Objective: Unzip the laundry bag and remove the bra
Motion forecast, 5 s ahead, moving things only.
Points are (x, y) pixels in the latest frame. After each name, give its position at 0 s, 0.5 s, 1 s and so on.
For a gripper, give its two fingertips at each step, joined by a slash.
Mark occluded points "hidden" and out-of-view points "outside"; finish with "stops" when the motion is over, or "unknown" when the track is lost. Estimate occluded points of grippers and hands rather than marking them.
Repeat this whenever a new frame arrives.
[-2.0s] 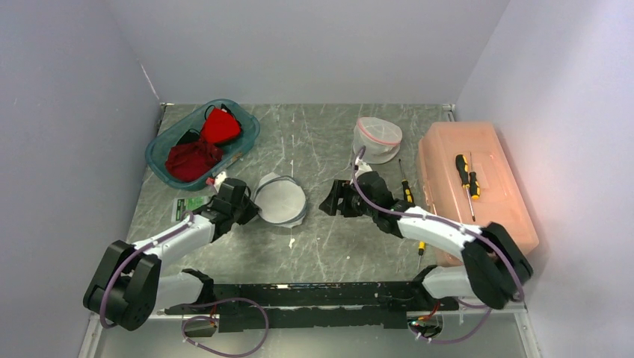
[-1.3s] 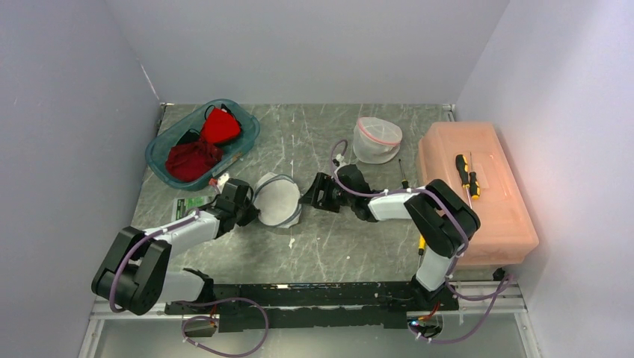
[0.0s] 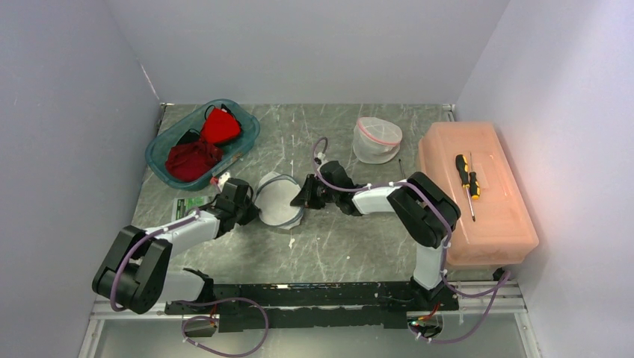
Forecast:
white mesh laundry bag with gray trim: (278, 201) (278, 181) (279, 143) (276, 132) (279, 130) stops
white mesh laundry bag with pink zipper: (377, 140) (377, 140) (377, 140) (377, 140) (377, 140) (377, 140) (377, 140) (378, 140) (367, 143) (345, 169) (345, 215)
robot's left gripper: (259, 211)/(259, 211) (244, 207)/(260, 195) (231, 213)/(248, 200) (230, 207)/(248, 195) (233, 208)/(251, 196) (232, 207)/(251, 194) (243, 214)/(261, 202) (250, 214)/(268, 202) (253, 213)/(270, 202) (259, 213)/(275, 202) (261, 208)/(277, 198)
robot's right gripper: (291, 205)/(293, 205) (291, 184)/(292, 184) (292, 147)/(293, 148) (288, 138)/(289, 139) (288, 135)/(300, 139) (290, 114)/(309, 116) (344, 126)/(367, 125) (357, 137)/(376, 132) (373, 136)/(374, 136) (345, 146)/(346, 146) (361, 194)/(362, 194)

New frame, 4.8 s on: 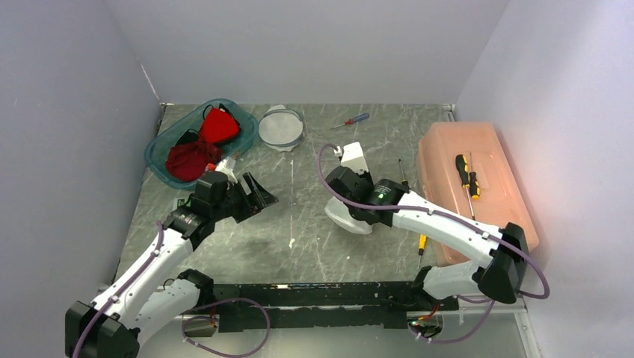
white mesh laundry bag with pink zipper: (350, 212) (337, 221) (336, 220) (336, 220) (337, 219) (330, 215) (320, 213) (323, 216) (324, 217) (326, 212) (332, 204)
robot's left gripper: (260, 209)/(277, 199) (259, 209)/(276, 199) (264, 215)/(282, 202) (307, 228)/(325, 216) (328, 227)/(343, 217) (317, 212)/(317, 212) (312, 214)/(312, 214) (318, 221)/(318, 221) (319, 220)/(319, 220) (309, 212)/(313, 214) (295, 176)/(316, 174)
robot's right gripper: (362, 188)/(362, 188) (318, 212)/(339, 202) (335, 183)/(360, 181) (354, 195)/(372, 201) (347, 204)/(361, 209) (351, 203)/(368, 208) (348, 195)/(359, 202) (342, 200)/(350, 207) (341, 204)/(345, 209) (346, 197)/(346, 197) (344, 192)/(344, 193)

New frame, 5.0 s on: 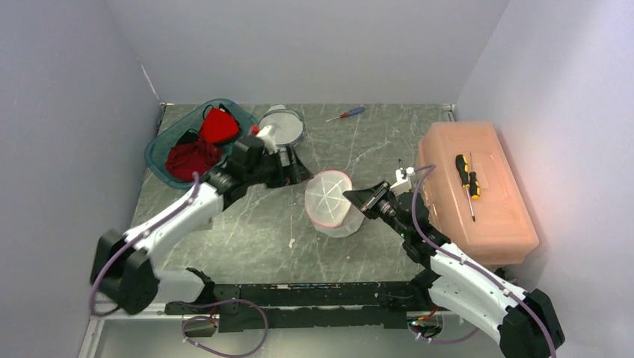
white mesh laundry bag with pink zipper: (333, 204) (339, 209) (341, 210) (341, 211) (341, 210) (339, 208) (330, 199) (324, 200) (318, 201) (313, 202) (312, 202)
robot's left gripper: (291, 180)/(312, 176) (300, 231)/(316, 218) (330, 222)/(342, 210) (333, 234)/(345, 221) (331, 233)/(342, 221) (333, 224)/(333, 224) (314, 197)/(314, 197) (316, 201)/(316, 201) (299, 196)/(299, 196) stops
robot's right gripper: (345, 192)/(346, 192) (354, 200)/(354, 200) (356, 203)/(356, 203) (357, 205)/(357, 205) (356, 205)/(356, 205) (355, 206)/(358, 210) (356, 203)/(372, 204) (341, 220)/(351, 216) (334, 223)/(342, 218) (327, 219)/(334, 216) (322, 213)/(329, 210)

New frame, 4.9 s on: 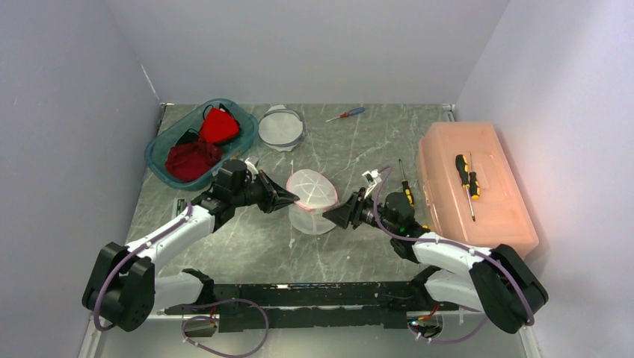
robot's left gripper: (298, 198)/(298, 198) (298, 198)/(298, 198) (298, 198)/(298, 198) (298, 199)/(298, 199) (296, 202)/(296, 202) (300, 191)/(300, 191) (297, 187)/(309, 182) (280, 212)/(296, 200) (295, 216)/(311, 205) (309, 207)/(315, 203) (314, 203)/(314, 203)
robot's right gripper: (323, 213)/(329, 210) (320, 214)/(325, 211) (321, 214)/(323, 212) (322, 212)/(322, 212) (333, 213)/(333, 213) (332, 213)/(332, 213) (332, 223)/(332, 223) (328, 223)/(328, 223) (318, 224)/(318, 224) (318, 222)/(318, 222) (323, 222)/(323, 221)

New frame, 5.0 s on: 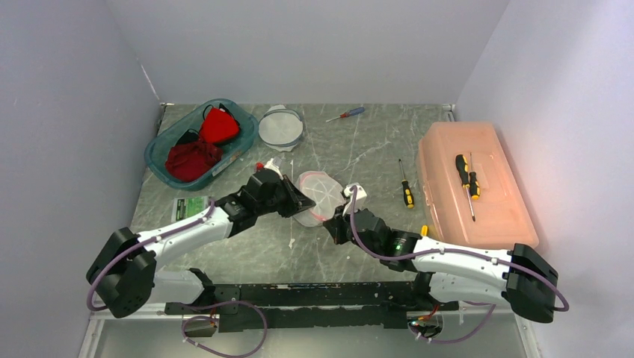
robot's left gripper: (313, 203)/(313, 203) (317, 195)/(317, 195) (323, 199)/(323, 199) (293, 205)/(308, 201) (300, 227)/(314, 215) (307, 215)/(310, 213) (308, 211)/(308, 211) (318, 198)/(318, 198) (313, 202)/(313, 201) (287, 205)/(303, 199) (294, 223)/(310, 214)
robot's right gripper: (325, 222)/(325, 222) (337, 220)/(337, 220) (332, 227)/(333, 227) (325, 230)/(325, 230) (312, 228)/(312, 228) (312, 227)/(312, 227) (322, 228)/(323, 228) (337, 224)/(337, 224) (325, 231)/(326, 231) (317, 231)/(317, 231) (308, 230)/(309, 230)

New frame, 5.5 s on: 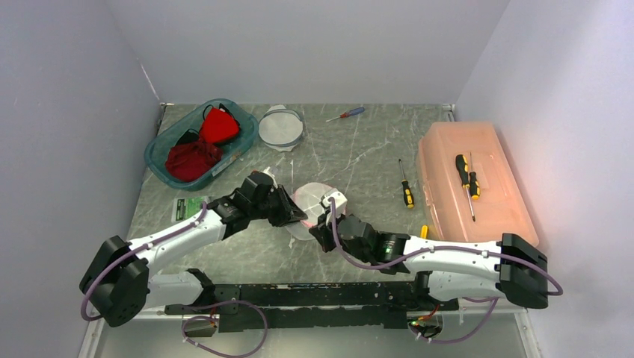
robot's left gripper: (304, 217)/(306, 216) (304, 213)/(304, 213) (306, 209)/(306, 209) (318, 195)/(322, 193) (289, 210)/(303, 199) (295, 225)/(310, 211) (305, 212)/(311, 206) (308, 207)/(308, 207) (308, 206)/(308, 206) (321, 186)/(328, 183) (275, 201)/(296, 191)
robot's right gripper: (310, 229)/(310, 229) (323, 229)/(324, 229) (330, 228)/(330, 228) (326, 224)/(326, 224) (320, 230)/(320, 230) (313, 227)/(313, 226) (313, 226)/(313, 226) (324, 226)/(324, 226) (346, 223)/(346, 223) (339, 225)/(339, 225) (327, 223)/(327, 222)

